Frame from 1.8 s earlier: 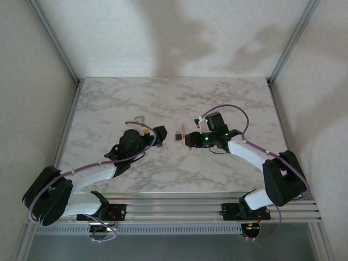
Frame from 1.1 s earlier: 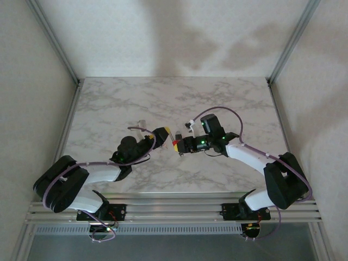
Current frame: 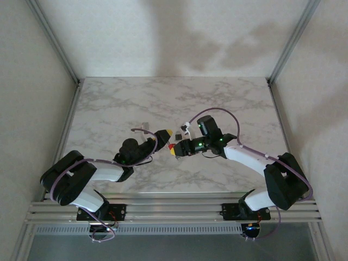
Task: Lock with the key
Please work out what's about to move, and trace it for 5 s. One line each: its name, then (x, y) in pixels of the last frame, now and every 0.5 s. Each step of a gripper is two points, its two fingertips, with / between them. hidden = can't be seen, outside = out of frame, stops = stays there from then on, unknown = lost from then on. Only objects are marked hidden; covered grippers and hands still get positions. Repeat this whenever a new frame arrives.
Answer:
red padlock: (170, 144) (169, 145) (167, 147) (166, 149) stops
robot's left gripper: (166, 137)/(171, 132) (167, 137)/(172, 132) (168, 137)/(172, 133) (168, 138)/(172, 134) (165, 138)/(170, 135) (163, 137)/(167, 135) (160, 139)/(165, 137) (157, 141)/(162, 137) (156, 140)/(160, 134) (155, 143)/(159, 138) (157, 150)/(165, 144)
robot's right gripper: (172, 152)/(175, 151) (171, 154)/(174, 153) (169, 155)/(173, 154) (168, 158)/(172, 156) (169, 156)/(173, 155) (170, 156)/(174, 154) (168, 158)/(172, 156) stops

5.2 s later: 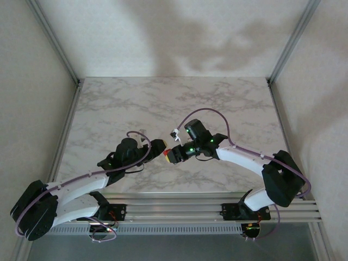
red padlock: (165, 150) (165, 150) (165, 151) (166, 150) (168, 148) (170, 146) (169, 144) (170, 142) (172, 140) stops
robot's left gripper: (158, 149)/(166, 144) (159, 147)/(165, 143) (159, 145)/(164, 143) (162, 143)/(163, 142) (165, 140)/(165, 140) (166, 138)/(166, 138) (166, 137)/(166, 137) (168, 136)/(168, 136) (164, 140)/(169, 139) (157, 139)/(168, 135) (163, 140)/(173, 137)
robot's right gripper: (167, 158)/(172, 156) (167, 159)/(172, 156) (167, 159)/(172, 157) (167, 160)/(172, 158) (170, 158)/(174, 155) (171, 154)/(176, 151) (170, 152)/(175, 149) (169, 149)/(175, 146) (173, 143)/(179, 140) (174, 144)/(180, 141) (173, 148)/(179, 144)

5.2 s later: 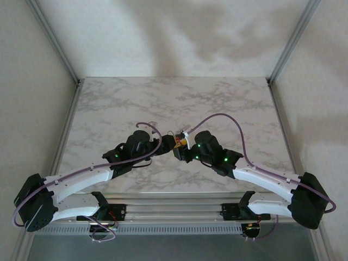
red padlock: (174, 139) (173, 140) (172, 141) (172, 142) (172, 142) (172, 142) (171, 142) (169, 141) (170, 136) (176, 132) (180, 130)
silver keys on ring: hidden hidden hidden hidden hidden hidden hidden (176, 150) (178, 145) (185, 142) (188, 140)
robot's left gripper: (165, 142)/(174, 139) (168, 143)/(175, 141) (170, 142)/(176, 141) (171, 142)/(175, 141) (172, 143)/(175, 142) (172, 142)/(175, 142) (171, 141)/(174, 140) (166, 138)/(169, 137) (169, 132)/(171, 131) (177, 131)/(179, 130) (180, 129)/(181, 127)
robot's right gripper: (173, 148)/(179, 144) (173, 149)/(178, 146) (172, 150)/(177, 146) (171, 151)/(176, 147) (171, 152)/(176, 148) (171, 152)/(177, 148) (169, 154)/(179, 145) (174, 154)/(187, 142) (191, 146)/(207, 139) (193, 143)/(206, 142) (192, 141)/(201, 143)

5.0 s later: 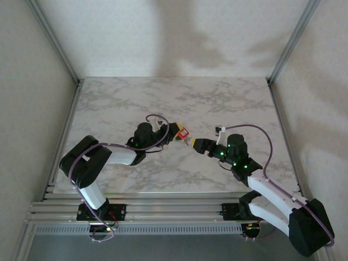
robot's right gripper: (192, 141)/(200, 143) (192, 139)/(198, 142) (192, 138)/(196, 142) (192, 137)/(195, 142) stops

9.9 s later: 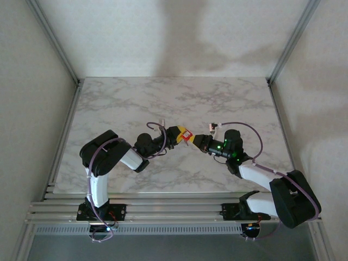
red padlock: (184, 132) (183, 132) (183, 133) (182, 133) (182, 134) (182, 135) (181, 136) (179, 136) (178, 135) (177, 134) (176, 132)
robot's left gripper: (185, 132)/(185, 130) (184, 131)/(184, 129) (183, 132)/(183, 130) (183, 133)/(183, 131) (182, 134)/(182, 131) (182, 134)/(181, 132) (181, 135)/(180, 133) (179, 136)/(179, 133) (178, 134)/(178, 132) (177, 133)/(177, 131) (176, 131)/(175, 129)

